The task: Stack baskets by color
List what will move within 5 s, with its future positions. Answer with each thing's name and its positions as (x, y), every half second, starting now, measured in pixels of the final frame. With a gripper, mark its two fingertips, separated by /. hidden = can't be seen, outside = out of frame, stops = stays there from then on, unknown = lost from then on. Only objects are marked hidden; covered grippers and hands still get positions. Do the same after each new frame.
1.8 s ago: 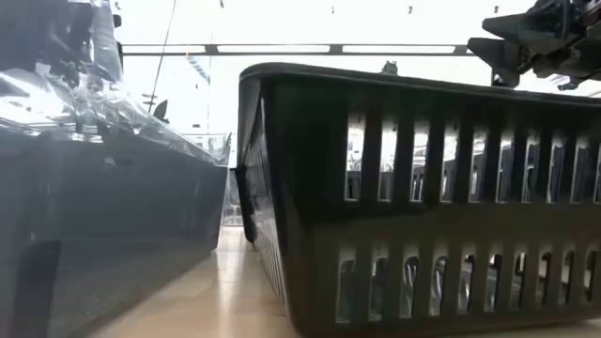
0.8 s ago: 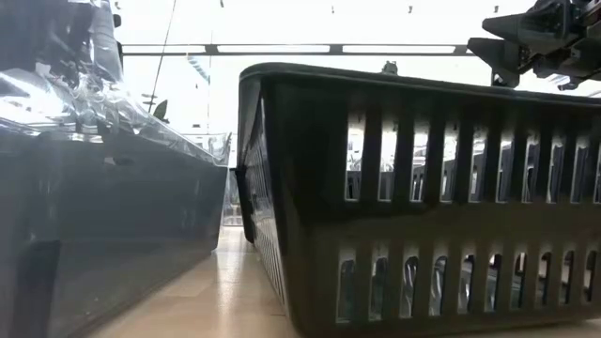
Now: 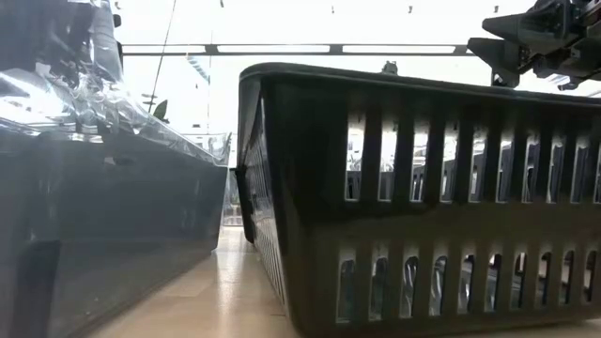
smoky gray translucent bin: (80, 188) (80, 188) (80, 188) (80, 188) (80, 188) (80, 188) (80, 188) (88, 188) (111, 191) (122, 192) (122, 192)
smoky gray translucent bin: hidden hidden hidden hidden hidden hidden hidden hidden (5, 42) (26, 42) (62, 42)
black slotted basket: (418, 199) (418, 199) (418, 199) (418, 199) (418, 199) (418, 199) (418, 199) (418, 199) (438, 199) (451, 199) (451, 199)
robot's left gripper: (117, 20)/(113, 17) (117, 16)/(112, 12) outside (66, 52)/(65, 50) (63, 106)/(62, 106) outside outside outside outside outside (118, 62)/(118, 62)

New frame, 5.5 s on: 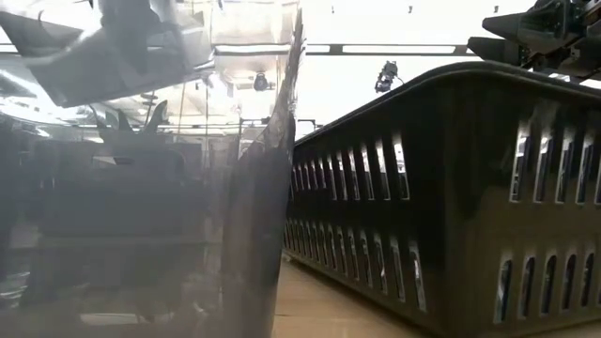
smoky gray translucent bin: (99, 42) (93, 83) (86, 119) (83, 136) (80, 151) (83, 167) (87, 179) stops
robot's left gripper: (145, 71)/(145, 71) (138, 109)/(138, 109) (142, 111)/(142, 111) (147, 112)/(147, 112) (134, 126)/(134, 126) (130, 146)/(130, 146) (144, 156)/(134, 158) (172, 134)/(167, 132) (176, 116)/(171, 105) (188, 127)/(179, 117) (141, 196)/(131, 196)

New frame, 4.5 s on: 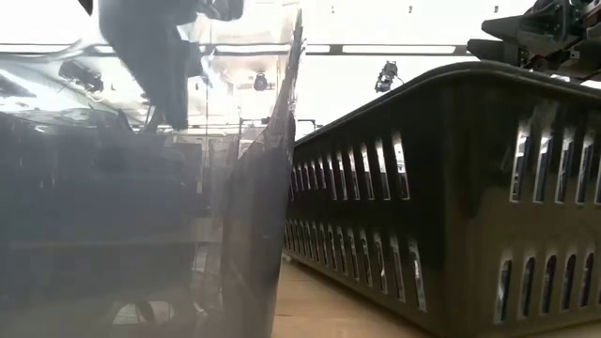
smoky gray translucent bin: (122, 192) (122, 192) (107, 90) (97, 32) (90, 54) (85, 92) (86, 121) (86, 150) stops
smoky gray translucent bin: (89, 183) (89, 183) (94, 80) (95, 23) (88, 47) (83, 84) (84, 114) (85, 144) stops
robot's left gripper: (188, 127)/(179, 117) (141, 196)/(131, 196) (166, 107)/(166, 107) (164, 58)/(164, 58) (166, 83)/(166, 83) (158, 121)/(158, 121) (166, 138)/(152, 136) (261, 93)/(266, 86) (296, 108)/(301, 102) (305, 113)/(310, 108) (294, 164)/(298, 167)

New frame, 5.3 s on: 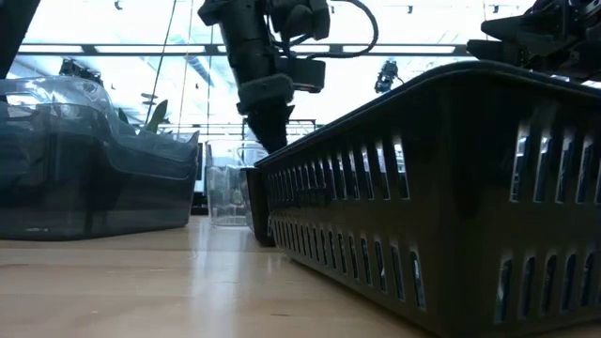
black slotted basket: (321, 206) (321, 206) (321, 206) (321, 206) (321, 206) (247, 205) (182, 204) (169, 204) stops
clear plastic bin: (254, 182) (259, 154) (292, 121) (344, 101) (396, 81) (347, 96) (316, 104) (320, 147) (324, 163) stops
clear plastic bin: hidden hidden hidden hidden hidden (357, 178) (331, 178) (325, 178) stops
robot's left gripper: (285, 168)/(286, 171) (278, 170)/(278, 170) (311, 46)/(311, 46) outside outside (378, 33)/(378, 33) (329, 75)/(330, 75) (324, 83)/(327, 76) (236, 89)/(224, 75) (282, 82)/(265, 70) (331, 147)/(340, 138)

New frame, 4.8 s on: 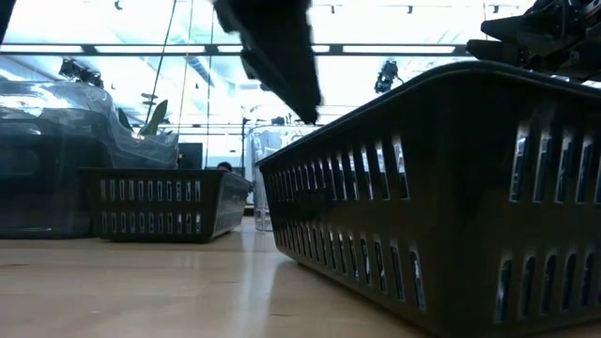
black slotted basket: (451, 199) (432, 199) (412, 199) (265, 132) (159, 109) (142, 121) (117, 87) (128, 110) (132, 118) (137, 126) (136, 146)
black slotted basket: (169, 204) (169, 204) (169, 204) (169, 204) (168, 204) (160, 205) (150, 206) (150, 206) (150, 206) (150, 206) (144, 205)
clear plastic bin: (324, 163) (324, 163) (324, 163) (324, 163) (326, 163) (333, 163) (338, 163) stops
clear plastic bin: (325, 178) (325, 178) (325, 178) (325, 178) (327, 178) (334, 178) stops
robot's left gripper: (313, 117)/(316, 106) (337, 177)/(346, 170) (331, 210)/(331, 211) (236, 71)/(236, 71) (204, 97)/(204, 97) (198, 124)/(198, 124) (198, 122)/(188, 120) (224, 77)/(215, 72) (144, 11)/outside (109, 80)/(33, 52) (81, 86)/(77, 85)

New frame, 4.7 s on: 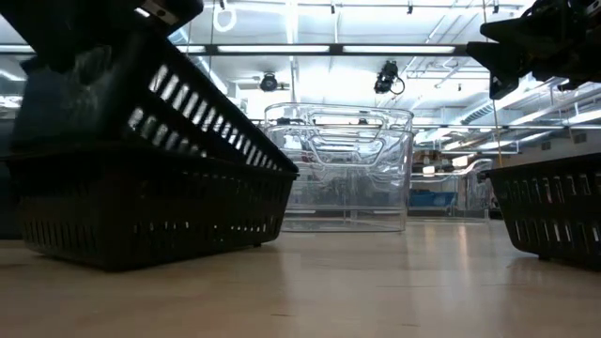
black slotted basket: (139, 130) (133, 157) (128, 185) (127, 191) stops
black slotted basket: (150, 206) (140, 205) (131, 204) stops
robot's left gripper: (118, 80)/(79, 69) (77, 83)/(76, 82) (177, 72)/(116, 53) (276, 42)/(268, 43) outside outside outside outside (139, 11)/(138, 11) stops
robot's right gripper: (479, 30)/(463, 47) (479, 30)/(463, 47) (479, 30)/(463, 47) (479, 30)/(463, 47) (479, 30)/(463, 47) (479, 30)/(463, 47) (464, 7)/(457, 23) (407, 62)/(411, 72) (387, 116)/(395, 120) (420, 139)/(424, 137) (461, 149)/(458, 147)

